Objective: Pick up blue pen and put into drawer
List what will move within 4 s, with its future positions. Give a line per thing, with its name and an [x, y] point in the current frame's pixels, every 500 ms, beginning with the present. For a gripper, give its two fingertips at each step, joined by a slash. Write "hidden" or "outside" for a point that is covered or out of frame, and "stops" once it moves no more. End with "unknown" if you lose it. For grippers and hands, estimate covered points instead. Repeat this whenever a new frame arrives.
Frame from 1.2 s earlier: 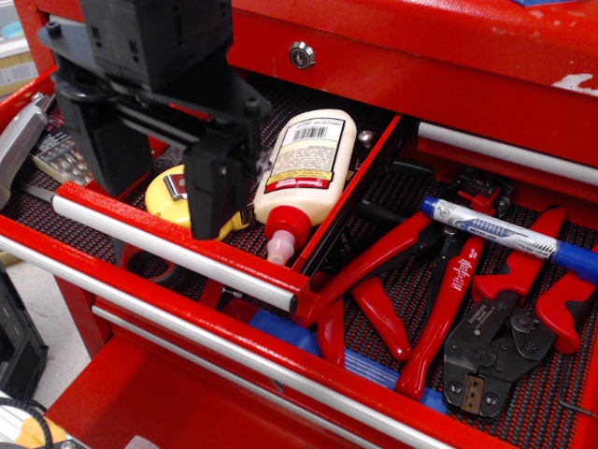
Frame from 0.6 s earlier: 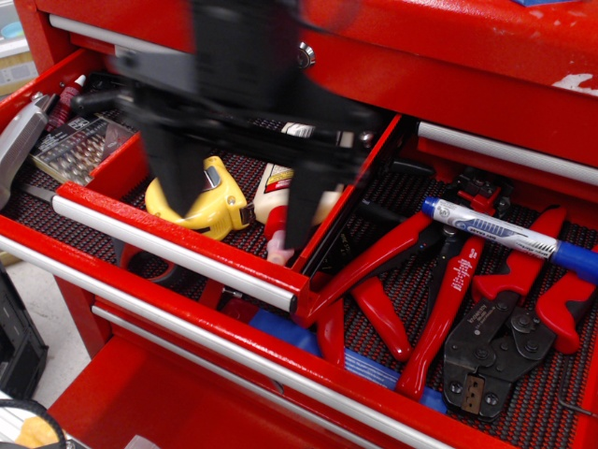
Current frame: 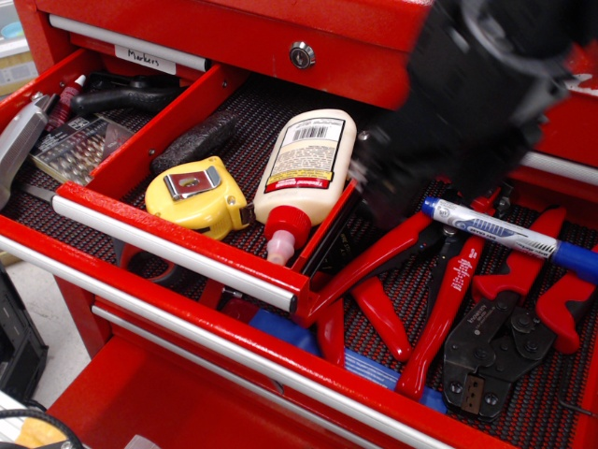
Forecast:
blue and white marker pen: [515, 238] [515, 238] [515, 238] [518, 233] [513, 234] [491, 232] [427, 190] [323, 168] [261, 155]
black robot gripper: [385, 227]/[432, 187] [478, 228]/[504, 192] [505, 246]/[523, 209] [498, 260]/[518, 221] [488, 258]/[508, 226] [469, 240]/[488, 222] [405, 186]/[431, 173] [302, 131]/[349, 129] [241, 97]/[299, 102]

